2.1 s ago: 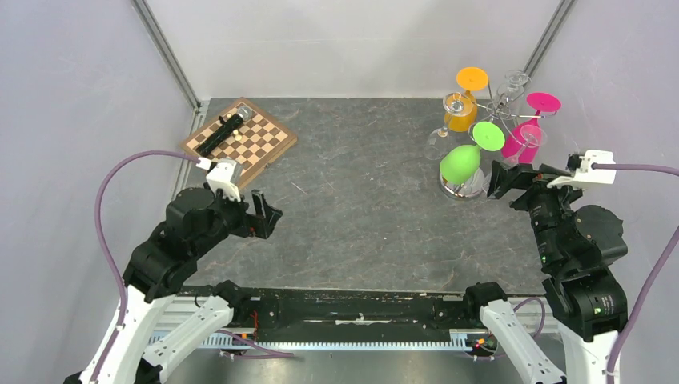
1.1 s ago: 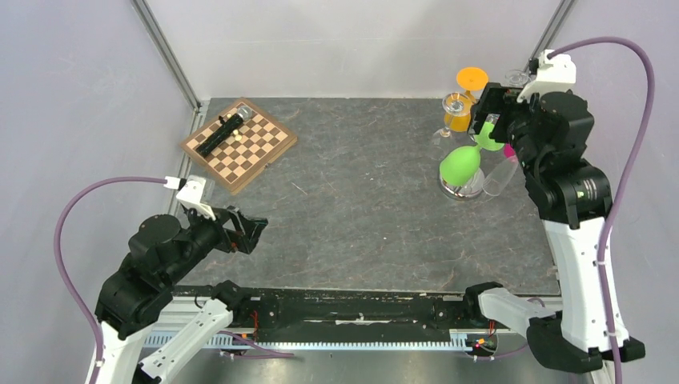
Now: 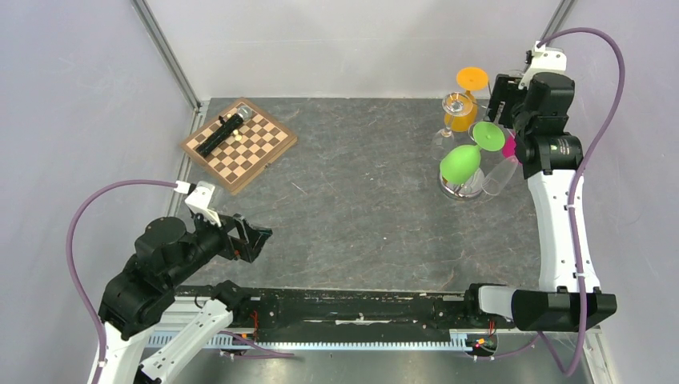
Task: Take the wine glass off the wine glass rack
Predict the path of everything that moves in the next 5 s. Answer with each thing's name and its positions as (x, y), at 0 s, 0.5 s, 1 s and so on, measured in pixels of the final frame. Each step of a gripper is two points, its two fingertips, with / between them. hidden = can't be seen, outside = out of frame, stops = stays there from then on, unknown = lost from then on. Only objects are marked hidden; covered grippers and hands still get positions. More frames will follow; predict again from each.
chrome wine glass rack with hanging glasses: (488, 141) (488, 141) (488, 141) (486, 140) (483, 139) (480, 139) (478, 139) (478, 139) (477, 140) (470, 141) (448, 143)
clear wine glass: (448, 125) (448, 125) (448, 125) (446, 125) (445, 123) (442, 120) (439, 119) (438, 119) (437, 118) (431, 119) (407, 125)
robot's right gripper: (496, 103)/(530, 107) (494, 95)/(518, 96) (498, 97)/(512, 97) (503, 96)/(507, 96) (502, 95)/(503, 95) (498, 94)/(499, 94) (494, 94)/(494, 94) (493, 95)/(494, 95) (493, 94)/(493, 94) (489, 93)/(489, 93) (458, 93)/(459, 93)

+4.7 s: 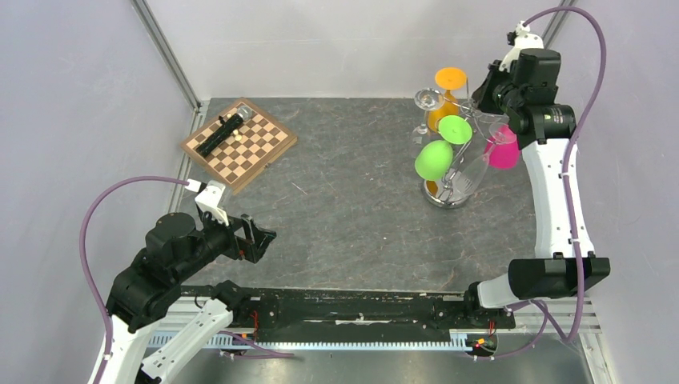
chrome wine glass rack with hanging glasses: (465, 142) (432, 144) (399, 146) (386, 147) (373, 148) (363, 149) stops
clear wine glass: (424, 121) (390, 128) (356, 136) (344, 140) (332, 145) (324, 151) (328, 156) stops
robot's left gripper: (246, 221)/(274, 231) (246, 221)/(274, 231) (248, 220)/(276, 230) (247, 220)/(276, 230) (246, 220)/(275, 229) (246, 220)/(274, 229) (246, 220)/(275, 230) (248, 219)/(276, 228) (249, 216)/(277, 224) (259, 207)/(285, 213) (283, 186)/(304, 186)
robot's right gripper: (477, 93)/(477, 93) (441, 92)/(441, 92) (403, 96)/(403, 96) (378, 98)/(379, 98) (363, 102)/(364, 102) (368, 106)/(368, 106) (372, 112)/(373, 112) (376, 102)/(379, 101) (375, 97)/(396, 90) (401, 104)/(436, 92) (416, 143)/(450, 131)

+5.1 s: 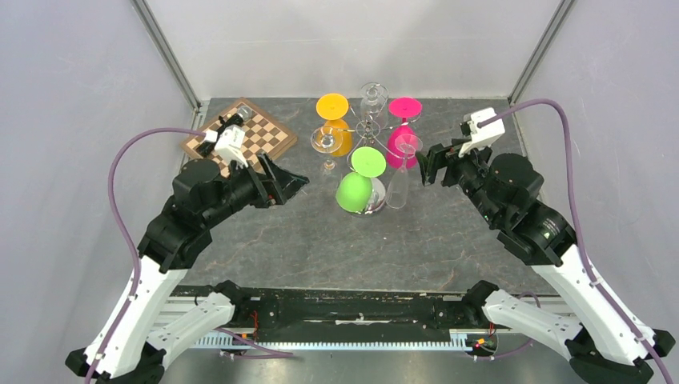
robot's left gripper: (287, 181)/(307, 179) (306, 163)/(319, 153) (310, 157)/(316, 145) (317, 155)/(320, 146) (319, 153)/(321, 146) (320, 149)/(322, 143) (321, 146)/(322, 141) (323, 143)/(323, 140) (323, 141)/(323, 141) (319, 141)/(319, 141) (313, 135)/(313, 135)
robot's right gripper: (419, 150)/(452, 139) (432, 171)/(466, 161) (436, 175)/(469, 165) (438, 177)/(472, 167) (437, 178)/(470, 169) (437, 178)/(469, 170) (435, 179)/(467, 170) stops

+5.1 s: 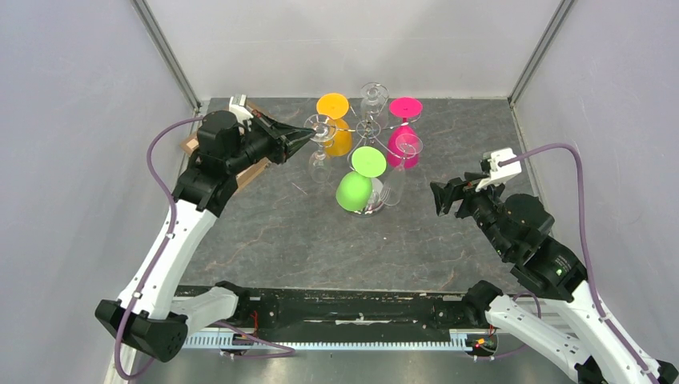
clear wine glass: (320, 150) (321, 142) (327, 144) (327, 149) (327, 154) (324, 182) (320, 218) (334, 256) (364, 283) (385, 276) (394, 243)
robot's left gripper: (313, 131)/(313, 131) (315, 121)/(315, 121) (321, 121)/(321, 121) (330, 129)/(330, 129) (327, 140)/(327, 140) (314, 161)/(314, 161) (308, 209)/(308, 209) (326, 254)/(326, 254) (364, 283)/(364, 283) (389, 294)/(389, 294) (406, 293)/(406, 293)
robot's right gripper: (432, 181)/(463, 173) (432, 182)/(464, 173) (432, 183)/(463, 175) (431, 182)/(463, 174) (431, 182)/(463, 174) (429, 190)/(463, 180) (410, 218)/(436, 202) (408, 227)/(433, 212) (412, 234)/(437, 224) (408, 249)/(429, 238) (401, 262)/(416, 252)

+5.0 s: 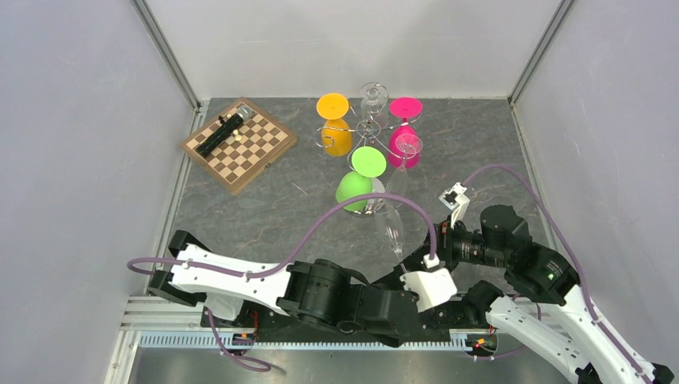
clear wine glass: (395, 240) (399, 234) (397, 229) (400, 231) (410, 231) (423, 227) (415, 224) (409, 228) (404, 227) (400, 225) (398, 223)
robot's left gripper: (407, 294)/(407, 294) (412, 290)/(412, 290) (414, 289)/(414, 289) (412, 284)/(417, 297) (406, 275)/(417, 304) (391, 244)/(407, 265) (374, 235)/(390, 249) (356, 224)/(371, 228) (355, 226)/(370, 226) (358, 224)/(368, 225) (360, 223)/(366, 223)
robot's right gripper: (399, 264)/(414, 254) (395, 267)/(403, 262) (396, 262)/(396, 262) (398, 265)/(398, 265) (411, 258)/(411, 258) (424, 243)/(425, 243) (423, 233)/(423, 232) (424, 232)/(425, 231) (419, 231)/(419, 230) (416, 228)/(416, 227) (414, 228)/(414, 227)

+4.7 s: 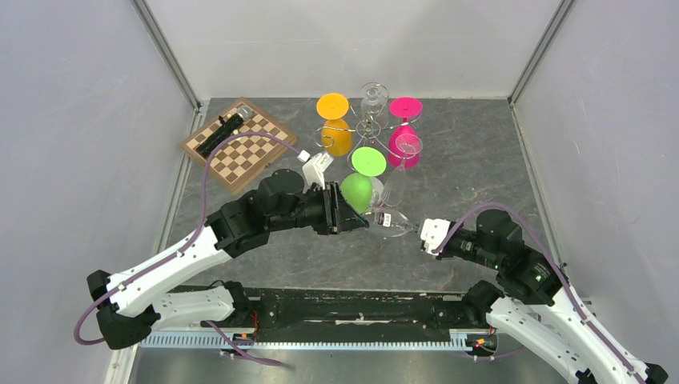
clear wine glass: (399, 224) (397, 223) (395, 224) (394, 225) (393, 229) (370, 244) (327, 229) (302, 210) (286, 190) (284, 176) (284, 165)
robot's left gripper: (360, 223)/(367, 223) (360, 223)/(366, 222) (363, 221)/(364, 221) (363, 220)/(363, 220) (362, 222)/(362, 222) (343, 235)/(343, 235) (301, 221)/(301, 221) (277, 201)/(277, 201) (265, 178)/(265, 178) (266, 153)/(266, 153) (266, 143)/(266, 143)
robot's right gripper: (415, 227)/(415, 226) (413, 228)/(414, 227) (412, 228)/(412, 227) (411, 229)/(412, 224) (408, 231)/(413, 215) (418, 219)/(430, 198) (420, 207)/(436, 189) (416, 209)/(440, 190) (422, 206)/(455, 191) (425, 217)/(457, 203) (421, 223)/(452, 209)

